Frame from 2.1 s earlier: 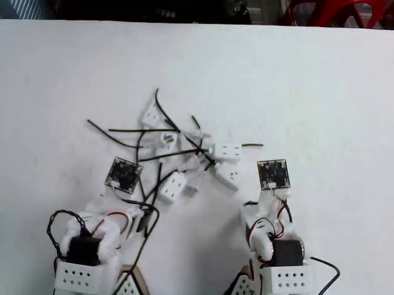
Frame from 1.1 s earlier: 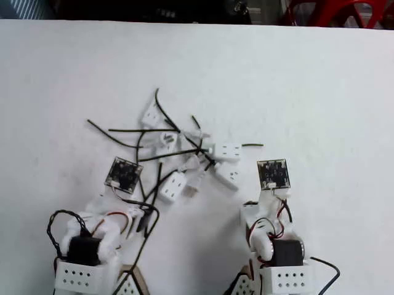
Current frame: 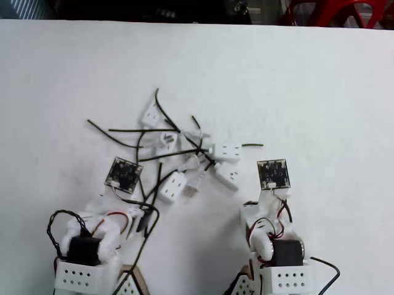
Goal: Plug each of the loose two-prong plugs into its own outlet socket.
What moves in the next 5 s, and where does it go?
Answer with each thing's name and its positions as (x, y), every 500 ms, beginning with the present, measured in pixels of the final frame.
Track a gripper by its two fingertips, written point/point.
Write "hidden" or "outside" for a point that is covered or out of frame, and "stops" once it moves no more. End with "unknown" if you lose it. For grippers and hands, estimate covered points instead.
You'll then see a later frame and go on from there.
left gripper: (138, 208)/(145, 210) (137, 207)/(145, 210) (120, 198)/(135, 201) (118, 197)/(134, 200) (119, 197)/(134, 201) (120, 198)/(135, 202) (120, 199)/(136, 203) stops
right gripper: (247, 203)/(255, 202) (243, 203)/(251, 202) (248, 200)/(255, 198) (250, 171)/(258, 169) (221, 160)/(235, 156) (188, 170)/(206, 162) (186, 174)/(206, 166) (185, 178)/(206, 169) (185, 182)/(207, 173) (187, 182)/(208, 177) (191, 189)/(205, 184)

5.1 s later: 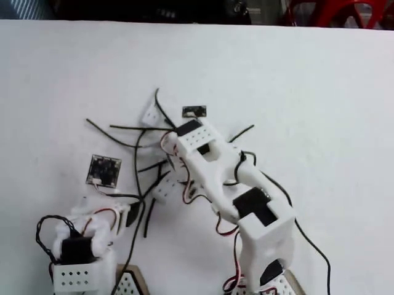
white two-prong plug with black cord: (196, 187) (206, 181) hidden hidden hidden (244, 216) hidden hidden hidden hidden (275, 213)
right gripper: (191, 191)/(204, 186) (199, 181)/(211, 178) (254, 183)/(265, 179) (247, 210)/(259, 205) (244, 213)/(255, 207) (242, 217)/(254, 212) (253, 215)/(264, 208) (277, 208)/(287, 201) (274, 212)/(285, 205) (272, 216)/(283, 209) (271, 217)/(282, 211)

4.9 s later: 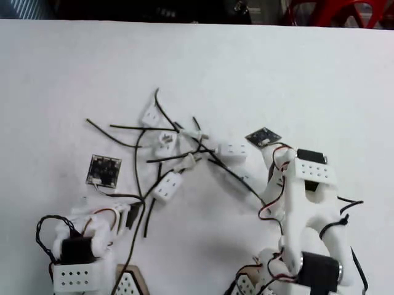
white two-prong plug with black cord: (273, 215) (280, 206) hidden hidden (285, 185) (284, 186) (283, 188) (283, 186) hidden hidden hidden
left gripper: (122, 200)/(138, 205) (122, 200)/(138, 205) (122, 200)/(138, 205) (122, 200)/(138, 205) (122, 200)/(138, 205) (122, 200)/(138, 205) (122, 200)/(138, 205) (122, 200)/(138, 205) (122, 200)/(138, 205) (122, 200)/(138, 205) (116, 183)/(139, 184)
right gripper: (270, 219)/(281, 213) (276, 210)/(287, 204) (286, 194)/(297, 190) (289, 180)/(301, 180) (283, 188)/(295, 188) (281, 189)/(293, 188) (279, 190)/(291, 189) (280, 188)/(291, 186) (284, 180)/(295, 179) (278, 168)/(289, 165) (233, 169)/(244, 165)

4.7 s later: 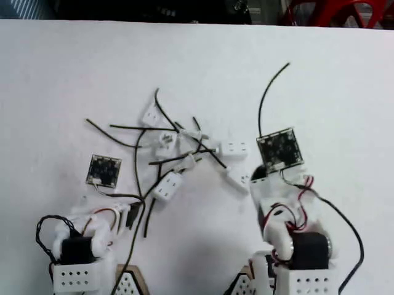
white two-prong plug with black cord: hidden hidden (182, 176) (170, 186) (178, 185) (186, 185) (209, 168) (211, 167) hidden hidden hidden
left gripper: (122, 200)/(138, 205) (111, 171)/(139, 171) (104, 146)/(141, 143) (115, 145)/(151, 145) (138, 158)/(174, 167) (152, 170)/(183, 182) (163, 182)/(169, 183) (155, 194)/(163, 196) (135, 194)/(143, 195) (115, 194)/(122, 195) (111, 194)/(118, 195)
right gripper: (260, 167)/(271, 164) (214, 170)/(226, 166) (174, 176)/(186, 170) (162, 187)/(173, 180) (169, 185)/(181, 178) (176, 183)/(188, 177) (199, 163)/(209, 160) (202, 163)/(212, 160) (183, 175)/(193, 171) (164, 188)/(174, 182) (158, 190)/(168, 183)

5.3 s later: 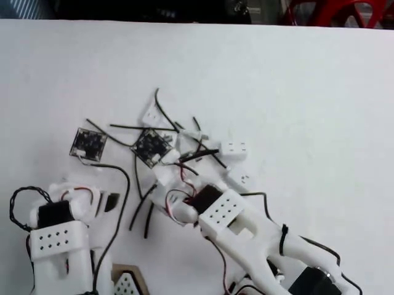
white outlet socket with black cord: (233, 150) (233, 150) (233, 150) (233, 150) (233, 150) (231, 151) hidden (225, 147) (225, 147) hidden (225, 147)
white two-prong plug with black cord: (187, 163) (187, 163) (188, 163) (189, 163) (191, 165) hidden hidden (190, 139) (190, 139) hidden hidden
right gripper: (157, 189)/(167, 183) (158, 190)/(168, 183) (159, 190)/(169, 183) (160, 191)/(170, 184) (160, 188)/(170, 181) (164, 164)/(175, 157) (180, 129)/(192, 123) (204, 114)/(215, 110) (199, 120)/(212, 115) (173, 134)/(192, 127) (169, 138)/(191, 132)

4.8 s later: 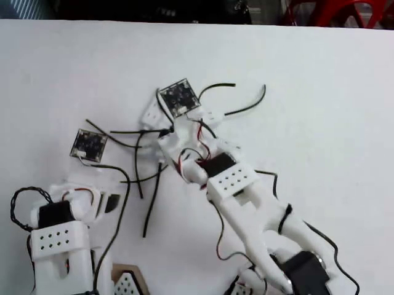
white outlet socket with black cord: (225, 147) hidden hidden hidden hidden hidden hidden hidden (239, 156) stops
right gripper: (162, 133)/(185, 128) (181, 146)/(201, 139) (195, 157)/(212, 150) (189, 153)/(207, 146) (195, 156)/(213, 149) (202, 178)/(217, 168) (203, 178)/(217, 167) (215, 180)/(221, 165) (208, 179)/(211, 165) (199, 184)/(204, 171) (199, 184)/(204, 171)

